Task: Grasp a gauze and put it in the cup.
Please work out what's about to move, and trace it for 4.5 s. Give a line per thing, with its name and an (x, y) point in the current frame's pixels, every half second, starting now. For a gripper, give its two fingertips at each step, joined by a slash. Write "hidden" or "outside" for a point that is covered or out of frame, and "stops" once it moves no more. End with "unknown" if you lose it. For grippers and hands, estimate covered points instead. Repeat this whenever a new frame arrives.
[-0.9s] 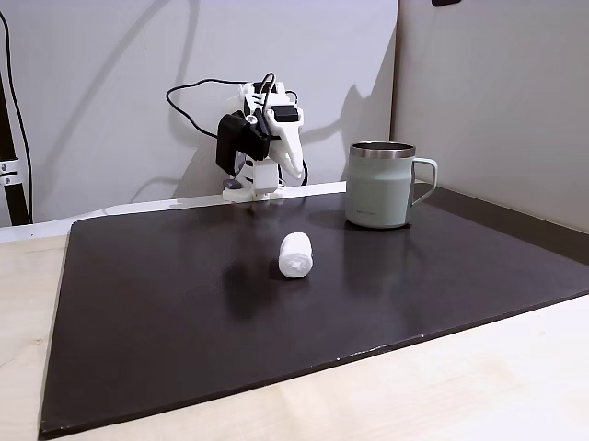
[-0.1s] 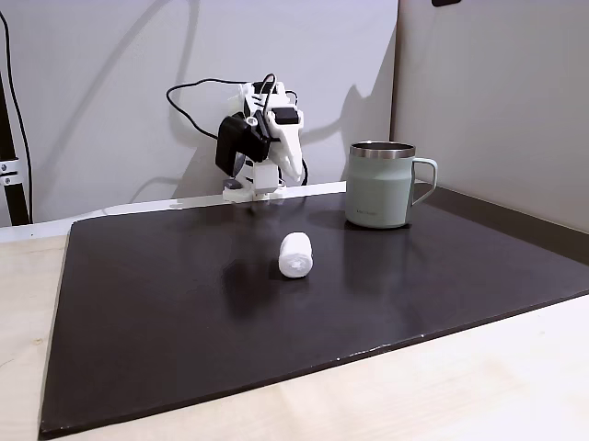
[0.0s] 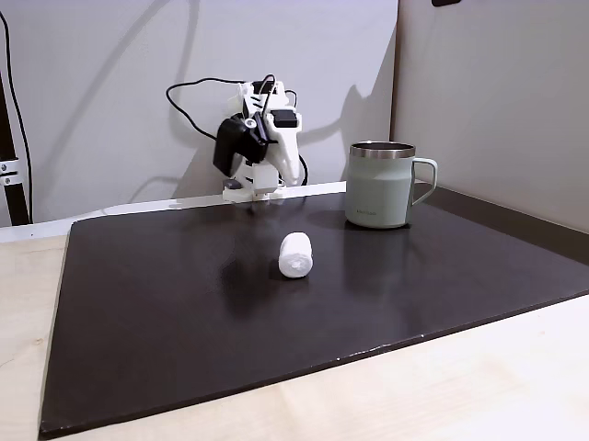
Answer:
white gauze roll: (295, 255) (295, 255) (295, 255) (295, 255) (293, 255) (283, 246) (327, 139) (368, 93) (374, 113) hidden
white robot gripper: (291, 185)/(295, 184) (267, 142)/(274, 138) (271, 185)/(296, 180) (276, 228)/(318, 223) (278, 263)/(327, 260) (269, 256)/(299, 257) (317, 152)/(340, 155) (356, 102)/(379, 103) (364, 125)/(385, 122) (367, 136)/(401, 130)

